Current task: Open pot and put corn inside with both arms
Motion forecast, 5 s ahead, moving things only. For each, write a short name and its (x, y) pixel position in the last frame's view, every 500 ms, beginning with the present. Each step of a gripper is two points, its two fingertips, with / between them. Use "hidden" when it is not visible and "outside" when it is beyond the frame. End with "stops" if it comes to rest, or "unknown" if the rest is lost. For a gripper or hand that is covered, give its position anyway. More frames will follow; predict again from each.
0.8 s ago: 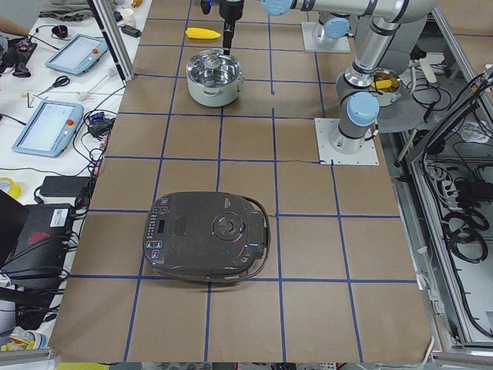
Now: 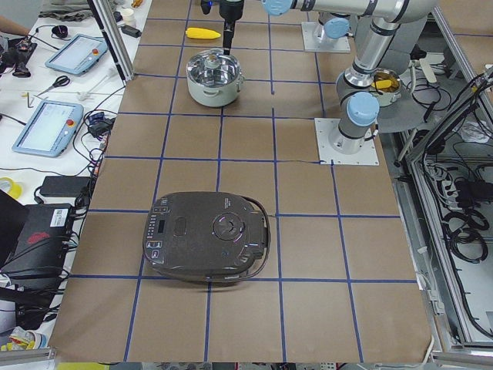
glass pot lid: (213, 66) (213, 66) (213, 66) (213, 66) (213, 66) (213, 66) (213, 66) (213, 66) (212, 71) (208, 81) (204, 92)
right gripper: (226, 55)/(226, 49) (225, 55)/(225, 50) (223, 55)/(224, 50) (222, 56)/(222, 50) (215, 58)/(215, 53) (207, 60)/(208, 55) (206, 62)/(207, 57) (208, 65)/(209, 59) (208, 70)/(208, 64) (204, 80)/(204, 74) (201, 90)/(201, 84)

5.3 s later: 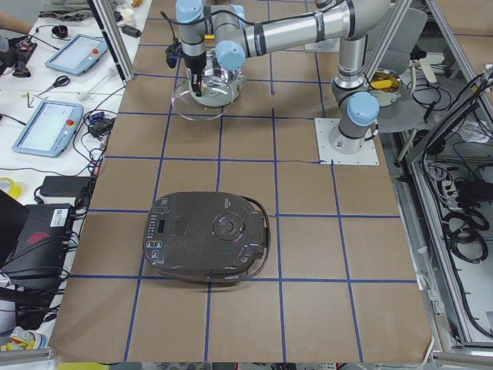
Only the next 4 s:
glass pot lid: (202, 99) (207, 121) (213, 143) (217, 161) stops
yellow corn cob: (203, 33) (205, 41) (208, 49) (210, 55) hidden hidden (213, 78) stops
left gripper: (203, 37)/(203, 32) (205, 45)/(205, 40) (208, 53)/(208, 47) (210, 60)/(210, 54) (213, 61)/(213, 55) (214, 62)/(214, 55) outside outside outside
right gripper: (198, 96)/(198, 91) (204, 120)/(204, 114) (209, 143)/(209, 136) (214, 160)/(214, 153) (213, 152)/(213, 145) (214, 130)/(214, 123) (217, 95)/(217, 88) (219, 75)/(219, 69) (219, 59)/(219, 53)

